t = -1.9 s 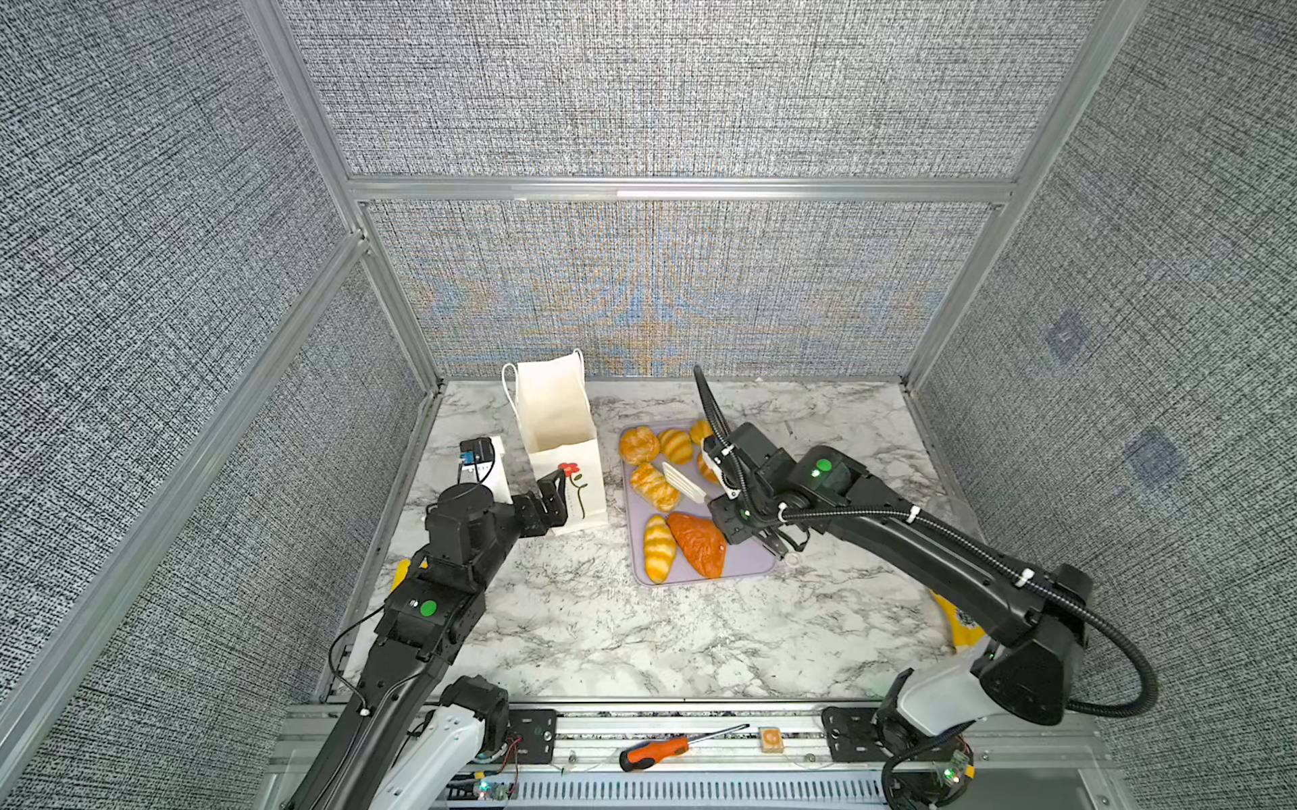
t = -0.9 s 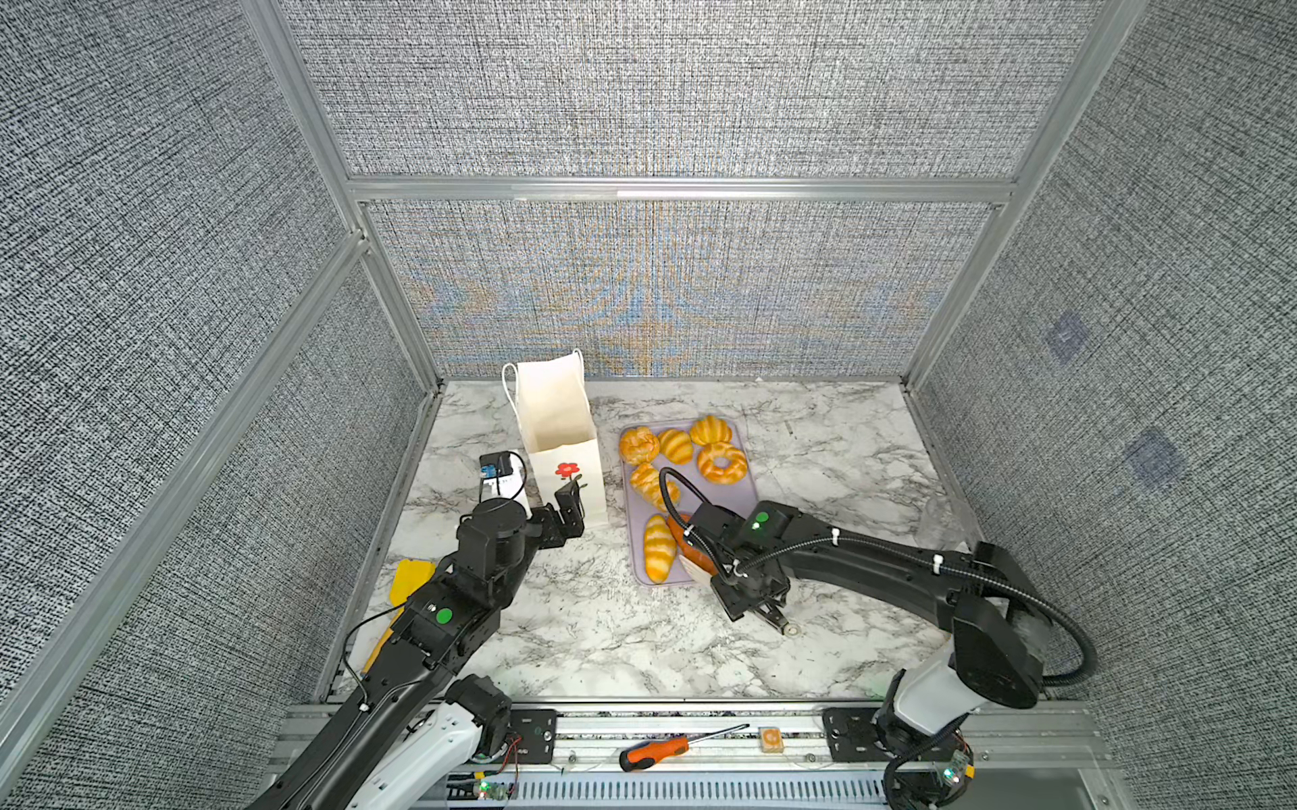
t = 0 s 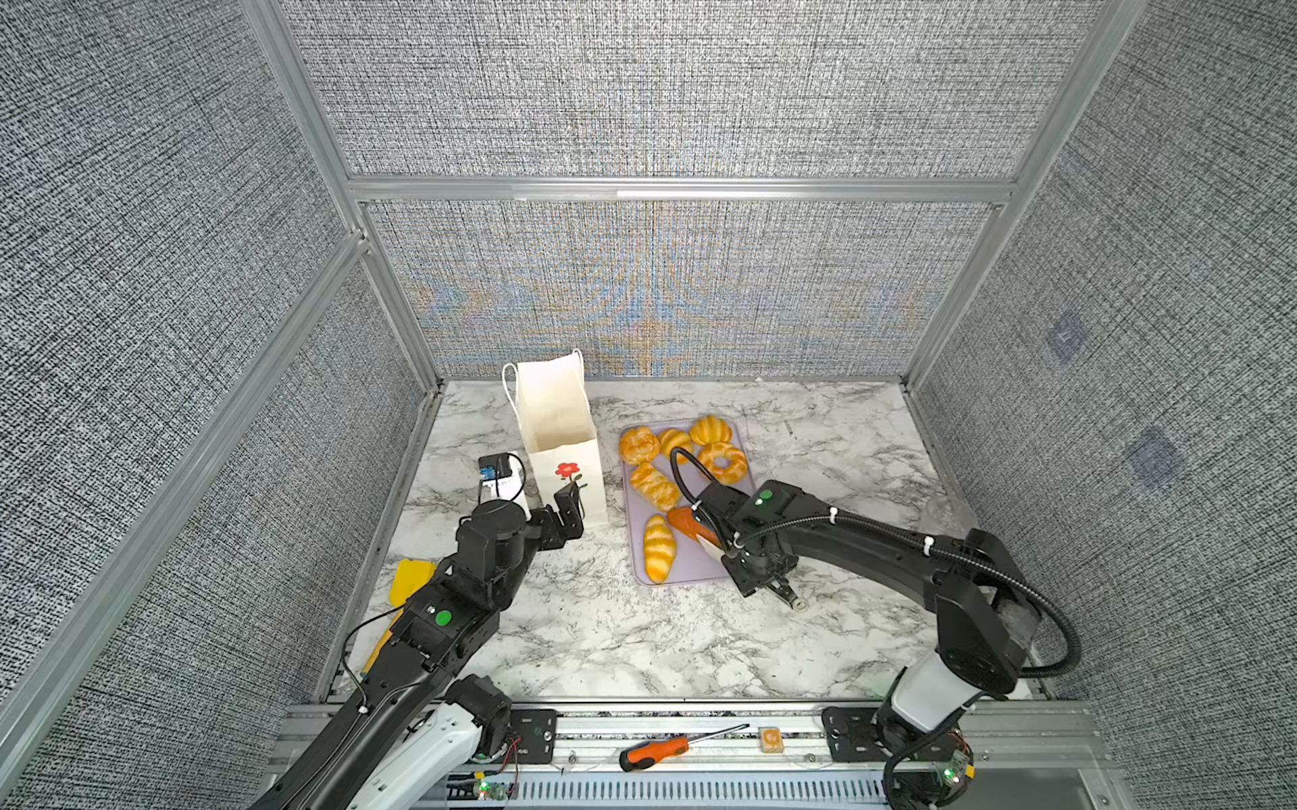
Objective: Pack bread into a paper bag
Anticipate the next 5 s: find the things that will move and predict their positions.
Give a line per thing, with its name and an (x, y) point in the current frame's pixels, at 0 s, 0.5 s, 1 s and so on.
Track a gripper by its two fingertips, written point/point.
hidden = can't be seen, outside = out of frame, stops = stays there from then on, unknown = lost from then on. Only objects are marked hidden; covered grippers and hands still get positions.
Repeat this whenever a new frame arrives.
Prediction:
reddish-brown triangular bread: (697, 533) (697, 533) (697, 530) (704, 526) (711, 513) (704, 491) (687, 452) (661, 425) (609, 406) (558, 386) (540, 378)
robot's left gripper: (518, 494)/(575, 486) (518, 494)/(574, 486) (519, 495)/(574, 486) (515, 494)/(571, 485) (511, 494)/(568, 484) (505, 490)/(563, 480) (500, 476)/(560, 467) (477, 460)/(538, 448) (467, 454)/(527, 441) (460, 460)/(517, 445) (459, 460)/(517, 446)
robot's right gripper: (747, 583)/(772, 568) (747, 581)/(773, 563) (743, 574)/(768, 554) (757, 573)/(770, 562) (763, 564)/(777, 555) (756, 553)/(771, 547) (739, 522)/(754, 516) (716, 499)/(730, 493) (668, 478)/(680, 471) (615, 463)/(626, 456) (598, 440)/(610, 435)

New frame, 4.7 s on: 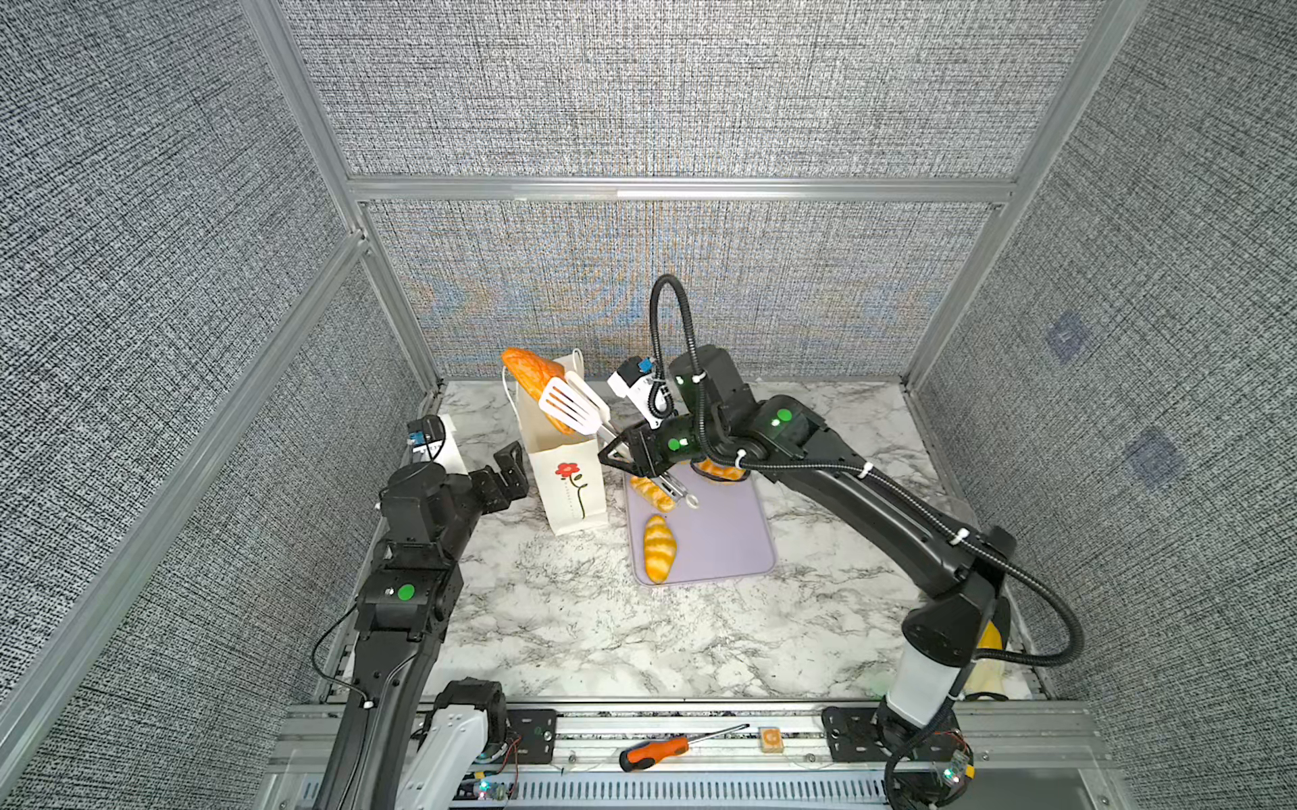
reddish-brown triangular bread: (537, 379) (543, 378) (548, 377) (570, 452) stops
robot's left gripper: (460, 460)/(517, 446) (460, 463)/(517, 448) (460, 463)/(518, 449) (465, 467)/(521, 453) (472, 465)/(527, 453) (476, 471)/(531, 460) (477, 479)/(531, 468) (478, 487)/(532, 475) stops
robot's right gripper: (602, 456)/(613, 450) (592, 441)/(604, 436) (597, 445)/(612, 440) (595, 445)/(617, 438) (602, 435)/(625, 426) (653, 462)/(679, 449) (684, 511)/(712, 500) (687, 558)/(716, 546) (679, 596)/(708, 582) (686, 599)/(714, 585) (705, 595)/(731, 579)

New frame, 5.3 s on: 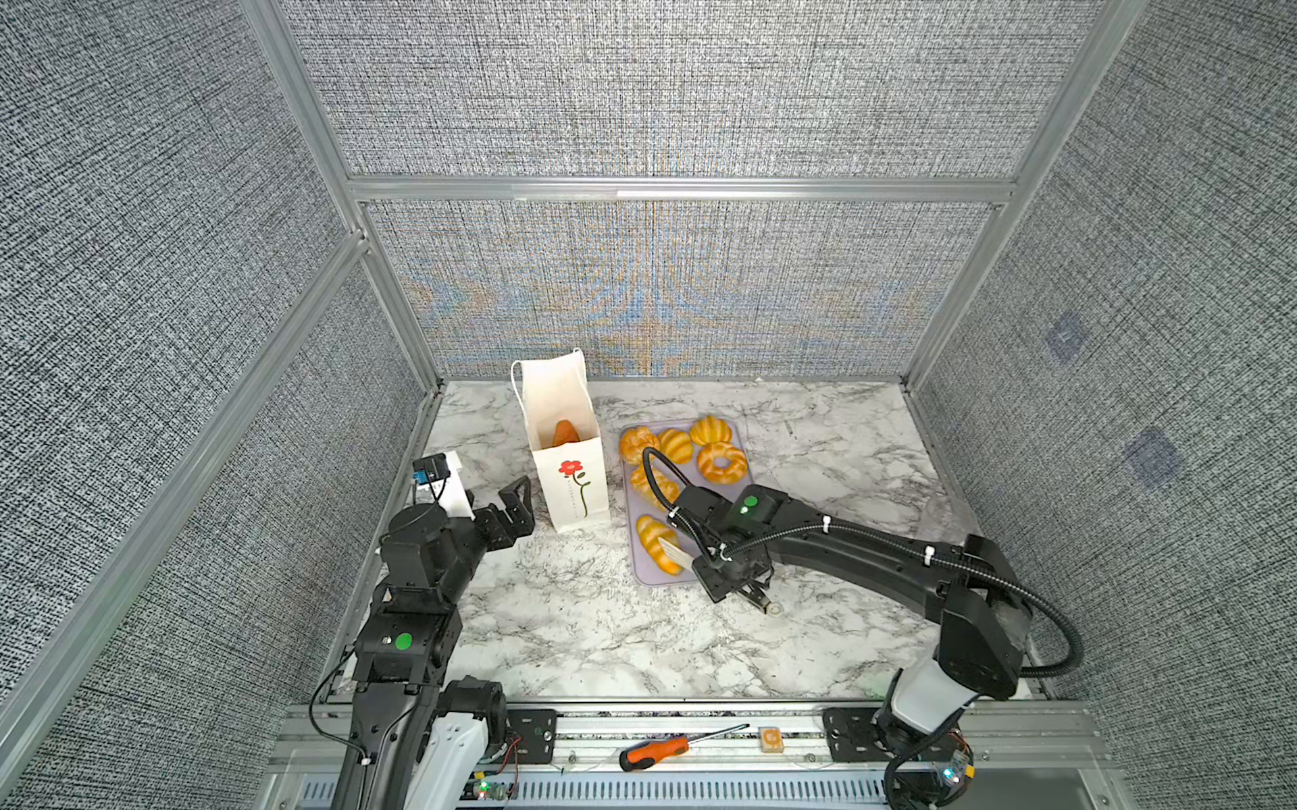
striped oval bread roll: (661, 545) (663, 541) (663, 539) (661, 535) (659, 536) (660, 532) (663, 519) (659, 498) (642, 471) (620, 454) (591, 425)
robot's right gripper: (712, 587)/(739, 571) (699, 595)/(726, 579) (693, 590)/(720, 574) (696, 586)/(721, 570) (701, 586)/(720, 574) (705, 580)/(719, 570) (711, 571)/(726, 562) (714, 557)/(729, 548) (700, 534)/(714, 526) (682, 529)/(695, 520) (652, 502)/(666, 494)

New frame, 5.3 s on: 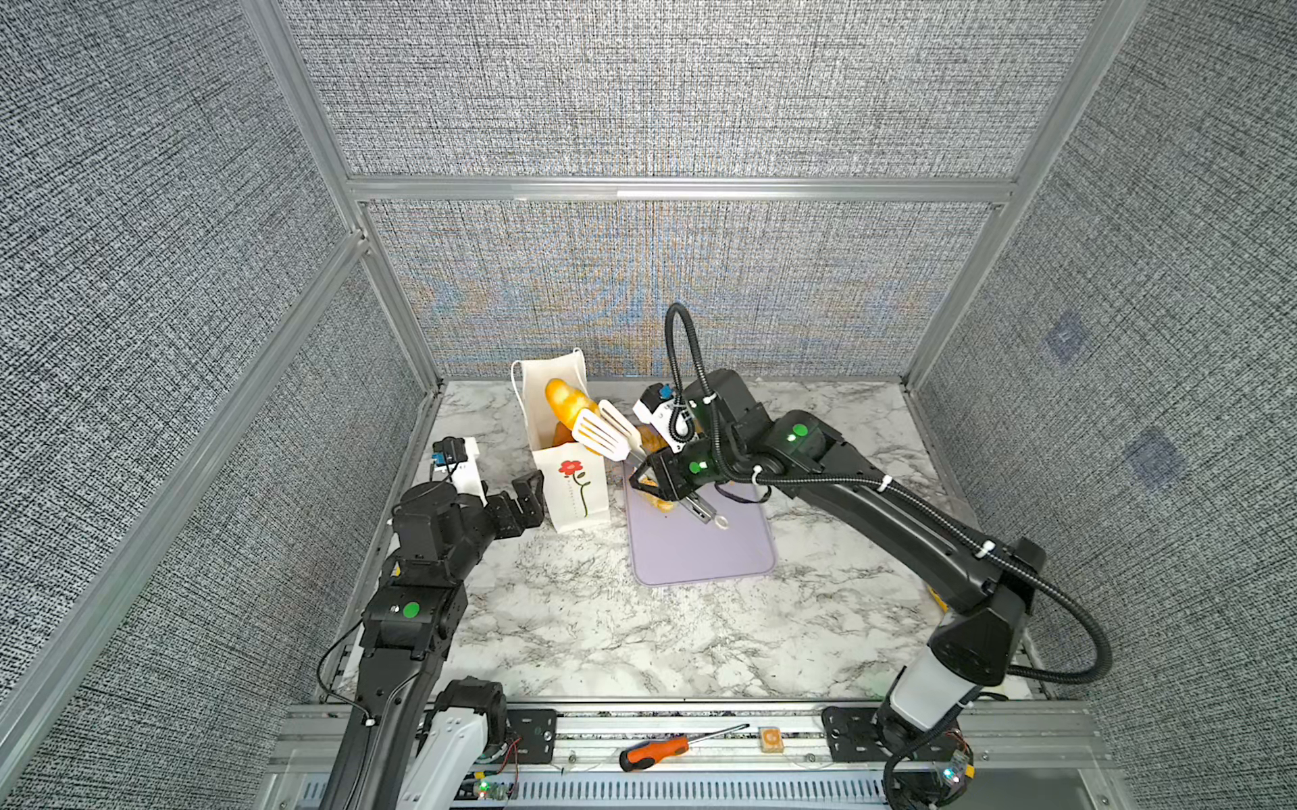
striped oval bread roll: (574, 407) (561, 393) (555, 387) hidden hidden hidden hidden hidden hidden hidden hidden
robot's left gripper: (487, 483)/(541, 474) (487, 483)/(541, 475) (487, 483)/(541, 475) (486, 483)/(541, 474) (485, 483)/(539, 474) (488, 479)/(542, 472) (504, 474)/(560, 470) (515, 472)/(570, 468) (527, 477)/(583, 474) (546, 490)/(601, 490) (565, 492)/(620, 495)
robot's right gripper: (632, 482)/(646, 474) (613, 465)/(628, 459) (603, 456)/(620, 450) (605, 456)/(626, 449) (604, 456)/(627, 446) (632, 463)/(656, 450) (671, 473)/(696, 460) (716, 503)/(742, 492) (747, 526)/(774, 515) (757, 527)/(783, 513) (755, 508)/(777, 492)

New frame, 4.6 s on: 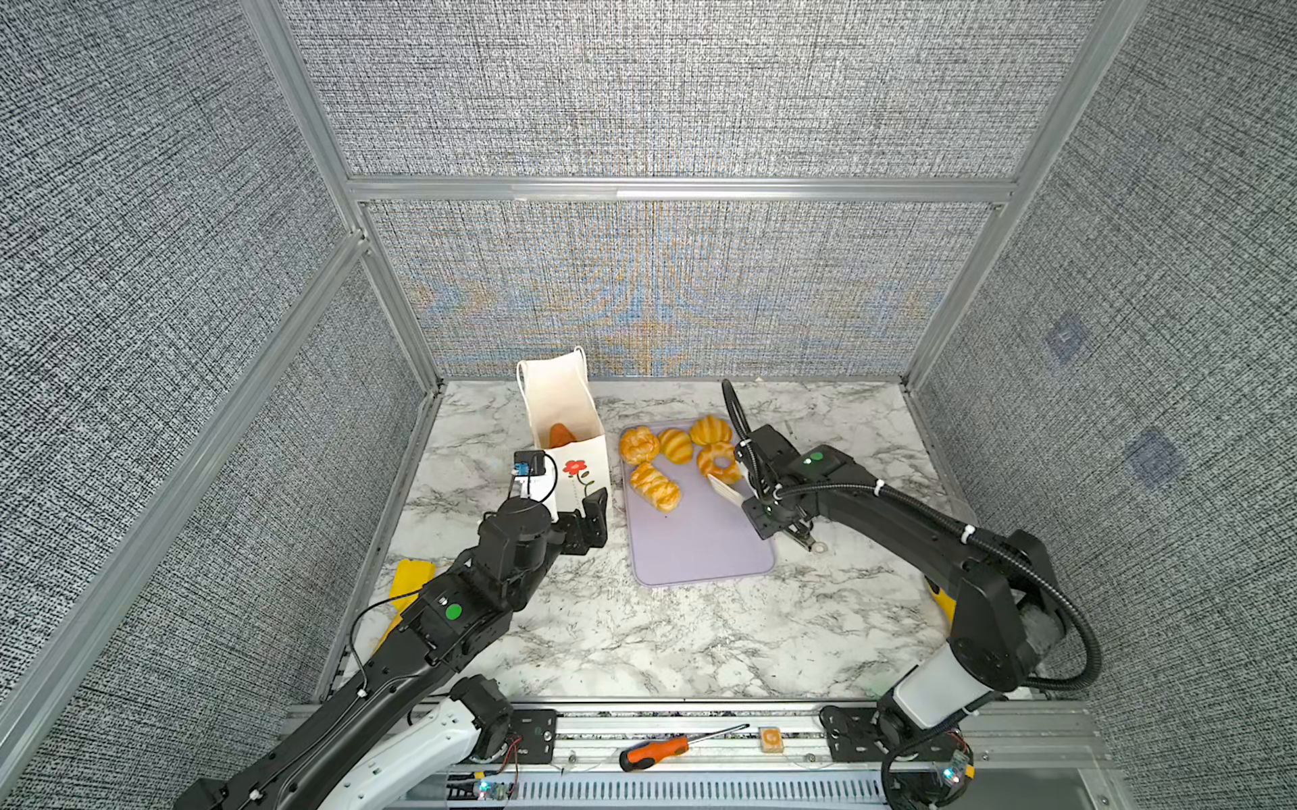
robot's left gripper: (550, 491)/(605, 492) (565, 491)/(620, 494) (559, 491)/(615, 494) (554, 490)/(611, 493) (552, 490)/(609, 492) (554, 491)/(612, 494) (551, 490)/(609, 492) (544, 495)/(602, 497) (539, 498)/(597, 499) (533, 500)/(592, 500) (520, 498)/(581, 496)
robot's right gripper: (758, 522)/(783, 508) (753, 504)/(776, 488) (742, 497)/(763, 481) (739, 510)/(759, 495) (740, 526)/(761, 512) (743, 519)/(765, 504) (738, 516)/(760, 500) (737, 518)/(757, 501) (740, 523)/(756, 507) (749, 518)/(759, 508) (744, 509)/(755, 501)

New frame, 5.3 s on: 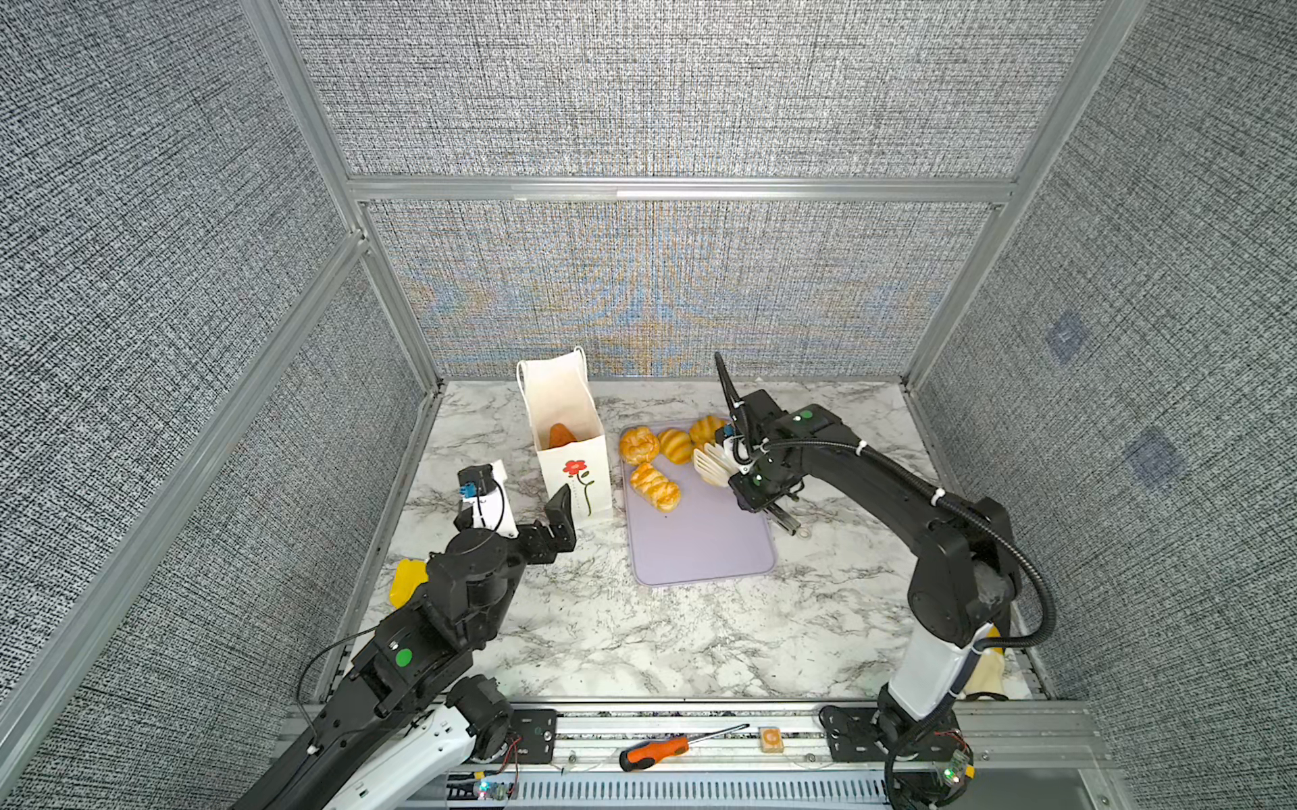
ring-shaped bread: (715, 460) (710, 445) (681, 428) (647, 412) (586, 404) (555, 378) (558, 380) (558, 403) (555, 452) stops
robot's left gripper: (506, 493)/(568, 488) (494, 471)/(557, 465) (470, 463)/(530, 451) (467, 465)/(523, 451) (468, 467)/(524, 453) (469, 469)/(524, 455) (469, 471)/(524, 458) (469, 473)/(525, 459) (470, 473)/(526, 460) (474, 473)/(529, 464) (483, 474)/(537, 466)
robot's right gripper: (742, 506)/(753, 499) (734, 499)/(746, 493) (721, 492)/(733, 485) (688, 481)/(699, 473) (641, 471)/(651, 461) (605, 443)/(615, 434) (603, 442)/(614, 433) (604, 442)/(618, 433) (606, 439)/(622, 428) (635, 448)/(653, 434) (682, 468)/(703, 452)

